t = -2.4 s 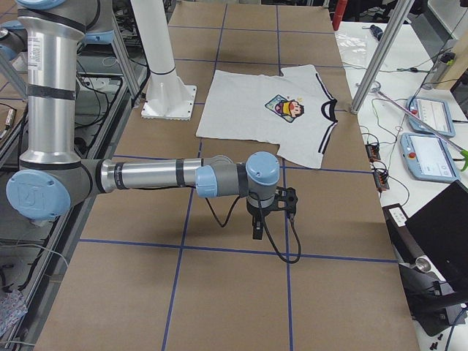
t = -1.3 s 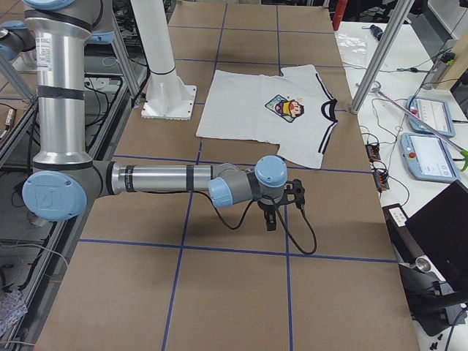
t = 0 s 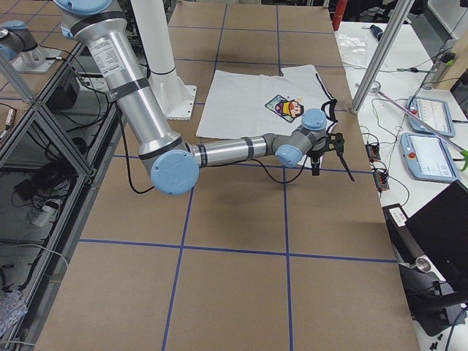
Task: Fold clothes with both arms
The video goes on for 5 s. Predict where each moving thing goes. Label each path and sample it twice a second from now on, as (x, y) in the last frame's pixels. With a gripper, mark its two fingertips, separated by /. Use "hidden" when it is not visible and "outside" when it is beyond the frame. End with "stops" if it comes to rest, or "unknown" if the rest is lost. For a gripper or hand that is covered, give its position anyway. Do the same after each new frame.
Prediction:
robot's right gripper: (315, 155)/(316, 174) (314, 150)/(316, 167) (314, 152)/(315, 169) (320, 156)/(320, 172) (323, 161)/(322, 172) (322, 165)/(322, 169) (321, 153)/(321, 154) (317, 129)/(317, 129) (320, 126)/(320, 126) (322, 129)/(322, 129) (325, 124)/(324, 131)

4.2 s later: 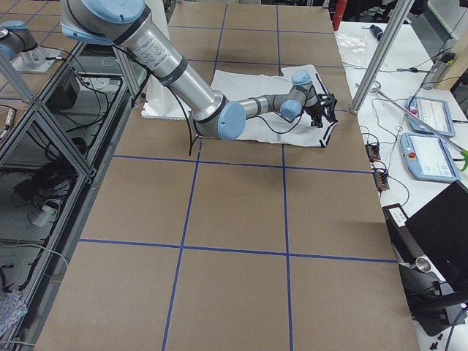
robot's left gripper: outside outside outside/(271, 0) (281, 10)/(275, 13) (288, 37)/(286, 40) (300, 57)/(300, 62) (307, 63)/(307, 68) (309, 65)/(309, 69) (310, 67)/(310, 70) (313, 68)/(313, 68) (314, 71)/(314, 71)
robot's right gripper: (321, 127)/(321, 127) (323, 128)/(323, 129) (326, 117)/(324, 130) (308, 108)/(305, 124) (295, 104)/(292, 121) (285, 105)/(283, 123) (283, 106)/(281, 124) (284, 108)/(281, 126) (284, 110)/(282, 127) (284, 112)/(282, 130) (284, 115)/(282, 132)

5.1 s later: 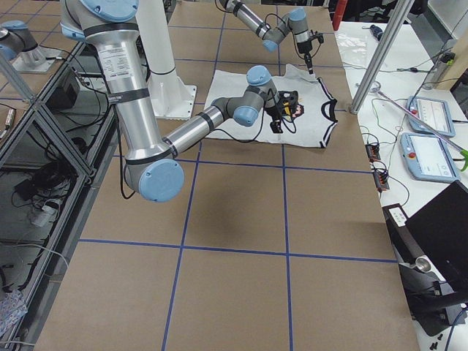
robot's left gripper: (313, 73)/(313, 73) (311, 80)/(311, 80) (312, 84)/(312, 84) (315, 84)/(315, 84) (314, 78)/(316, 82) (289, 67)/(291, 70) (271, 59)/(272, 60) (267, 59)/(268, 60) stops
robot's right gripper: (284, 115)/(282, 132) (285, 116)/(282, 133) (285, 117)/(282, 134) (285, 117)/(282, 134) (284, 117)/(282, 134) (271, 119)/(266, 134) (240, 115)/(231, 129) (208, 126)/(196, 137) (200, 131)/(188, 141) (200, 127)/(188, 137) (203, 127)/(191, 137)

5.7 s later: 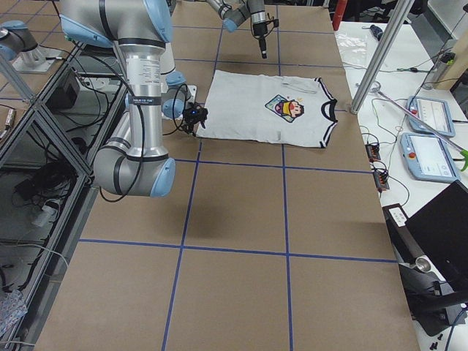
robot's left gripper: (264, 59)/(265, 60) (264, 59)/(265, 60) (260, 59)/(262, 59) (242, 65)/(245, 67) (224, 71)/(227, 76) (220, 70)/(223, 76) (216, 71)/(219, 77) (216, 71)/(219, 77) (216, 72)/(218, 76) (215, 72)/(218, 76) (214, 73)/(214, 73)
robot's right gripper: (205, 127)/(194, 137) (204, 134)/(202, 136) (203, 132)/(203, 132) stops

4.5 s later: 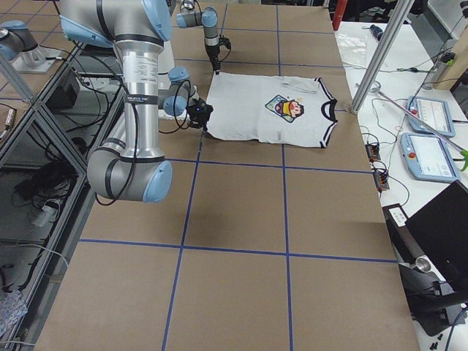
white printed T-shirt: (268, 110) (268, 110) (263, 108) (258, 106) (259, 106) (264, 106) (269, 107) (273, 108) (277, 108) (280, 108) (282, 108)
robot's left gripper: (215, 72)/(218, 75) (214, 72)/(214, 73) (207, 66)/(207, 66) (201, 63)/(201, 63) (201, 61)/(201, 61) (203, 60)/(203, 60) (225, 54)/(225, 54) (250, 51)/(251, 52) (268, 54)/(268, 54) (284, 57)/(284, 57) (288, 60)/(288, 60)
robot's right gripper: (206, 130)/(206, 131) (206, 131)/(206, 131) (203, 131)/(203, 132) (194, 126)/(194, 127) (190, 121)/(189, 122) (195, 119)/(194, 119) (223, 120)/(223, 120) (259, 121)/(259, 121) (284, 123)/(283, 123) (299, 127)/(299, 127) (304, 132)/(304, 132)

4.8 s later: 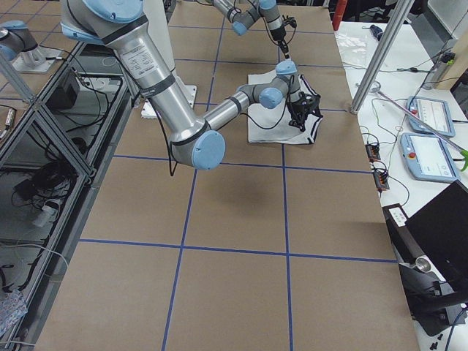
robot's left gripper: (287, 59)/(287, 59) (290, 61)/(290, 62) (292, 63)/(292, 64) (293, 60)/(295, 62) (294, 57)/(297, 60) (293, 57)/(295, 59) (293, 56)/(295, 58) (294, 56)/(296, 58) stops
robot's right gripper: (303, 130)/(302, 131) (306, 134)/(305, 134) (307, 132)/(306, 134) (309, 126)/(305, 131) (281, 126)/(276, 133) (260, 131)/(252, 139) (255, 134)/(247, 141) (254, 137)/(246, 144) (253, 138)/(248, 142) (252, 138)/(252, 138) (249, 128)/(249, 128)

